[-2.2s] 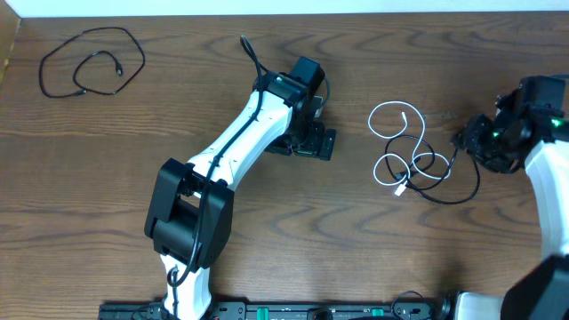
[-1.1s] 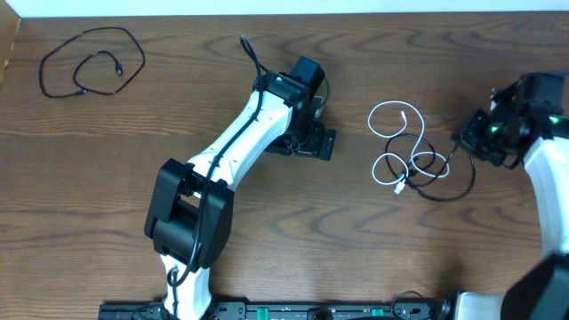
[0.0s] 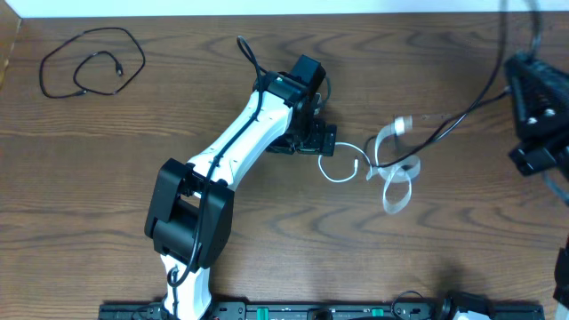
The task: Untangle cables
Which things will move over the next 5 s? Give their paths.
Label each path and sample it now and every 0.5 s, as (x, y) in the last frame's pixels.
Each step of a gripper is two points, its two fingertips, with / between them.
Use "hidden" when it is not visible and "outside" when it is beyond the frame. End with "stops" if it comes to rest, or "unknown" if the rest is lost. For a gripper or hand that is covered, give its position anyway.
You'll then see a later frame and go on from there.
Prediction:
black USB cable: (467, 102) (453, 82) (439, 79) (424, 83) (408, 88) (326, 116) (307, 126) (286, 141) (243, 154) (244, 158) (245, 151)
white USB cable: (378, 164) (390, 138) (394, 140) (393, 155) (392, 170) stops
robot's left gripper: (290, 150)/(330, 154) (288, 155)/(329, 156) (288, 156)/(329, 154) (287, 155)/(328, 153) (260, 134)/(293, 119) (240, 106)/(265, 94) (217, 106)/(240, 82) (217, 108)/(230, 67) (219, 104)/(227, 73) (224, 98)/(227, 82) (226, 92)/(226, 90)
robot's right gripper: (504, 61)/(504, 61) (507, 27)/(507, 27) (503, 10)/(503, 10) (463, 48)/(463, 48) (430, 34)/(430, 34) (343, 74)/(343, 74) (295, 86)/(295, 86) (254, 117)/(254, 117) (234, 124)/(234, 124) stops

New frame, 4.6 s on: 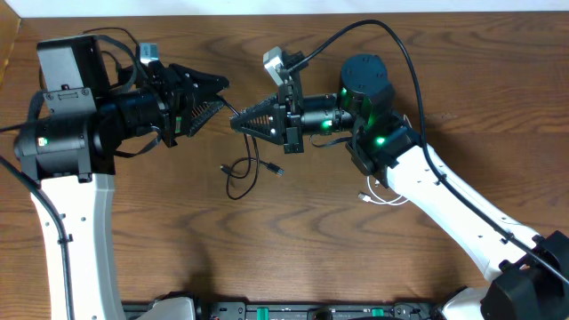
black USB cable: (244, 158) (245, 149) (220, 134) (195, 118) (180, 108) hidden hidden (31, 156) (39, 140) (44, 139) (44, 164)
robot's left gripper: (224, 98)/(228, 83) (226, 92)/(226, 90) (208, 104)/(208, 102) (195, 71)/(196, 69) (63, 45)/(64, 43) outside outside outside outside outside (12, 142)/(12, 141)
robot's right gripper: (234, 124)/(234, 124) (234, 124)/(234, 123) (249, 131)/(259, 112) (291, 128)/(321, 129) (295, 135)/(326, 131) (297, 138)/(329, 134) (297, 139)/(330, 135) (298, 139)/(331, 135) (298, 139)/(331, 135) (298, 140)/(331, 136) (291, 146)/(324, 140)

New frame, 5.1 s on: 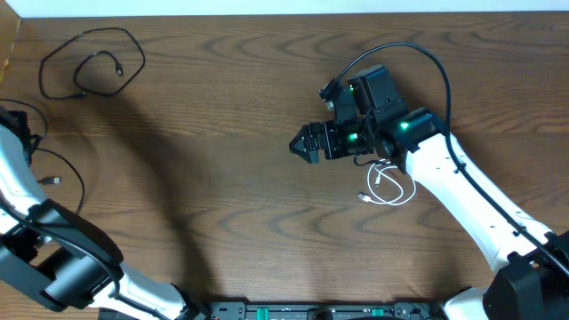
robot's left gripper: (16, 147)/(16, 145) (39, 176)/(43, 152) (40, 178)/(46, 153) (36, 178)/(43, 153) (56, 165)/(58, 159) (43, 119)/(43, 118) (45, 138)/(48, 116) (33, 176)/(40, 153) (43, 165)/(51, 144) (45, 168)/(52, 150) (46, 167)/(52, 152)

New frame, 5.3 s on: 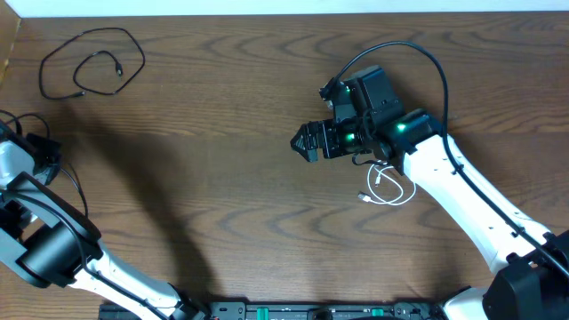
black USB cable: (48, 174) (49, 167) (47, 166) (42, 172) (42, 176) (43, 180) (44, 183) (45, 183) (44, 176) (40, 155) (41, 149)
robot's left gripper: (51, 161)/(52, 160) (19, 124)/(19, 123) (12, 134)/(13, 133) (39, 179)/(41, 177) (42, 173)/(53, 157) outside/(19, 110) outside/(2, 216) (31, 271)/(38, 232) (34, 250)/(35, 248) (21, 202)/(22, 200) (16, 196)/(24, 170)

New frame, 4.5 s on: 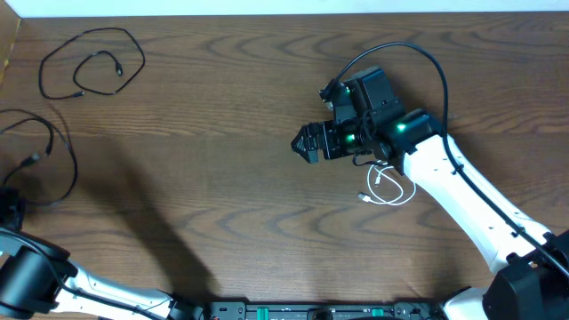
robot's left gripper: (21, 202)/(22, 200) (16, 196)/(24, 170) outside (84, 118)/(109, 88) (211, 125)/(245, 110) (282, 148)/(321, 148) (277, 149)/(317, 149) stops
robot's right gripper: (293, 145)/(328, 138) (293, 145)/(328, 138) (292, 144)/(328, 137) (294, 151)/(330, 143) (388, 140)/(429, 150) (420, 131)/(456, 148) (408, 121)/(431, 130) (389, 128)/(415, 134) (391, 128)/(404, 131) (398, 127)/(408, 130) (403, 130)/(403, 130)

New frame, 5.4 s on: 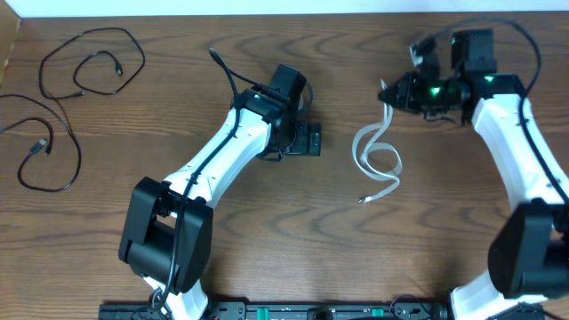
white USB cable: (379, 149) (368, 156) (357, 163) (332, 167) (328, 170) (322, 171) (318, 172) (313, 172) (309, 172) (251, 189) (178, 210)
robot's left gripper: (277, 149)/(317, 149) (278, 157)/(318, 154) (277, 138)/(294, 108) (295, 137)/(300, 98) (301, 135)/(305, 102) (301, 131)/(304, 103) (302, 126)/(304, 108) (303, 118)/(303, 116) (301, 117)/(301, 116) (260, 102)/(260, 100) (167, 118)/(168, 117)
robot's right gripper: (379, 96)/(379, 96) (375, 99)/(375, 99) (366, 135)/(366, 135) (330, 140)/(330, 140) (326, 142)/(326, 142) (314, 143)/(314, 143) (313, 143)/(313, 143) (309, 144)/(309, 144) (303, 153)/(320, 133) (345, 139)/(389, 134) (366, 130)/(412, 133)

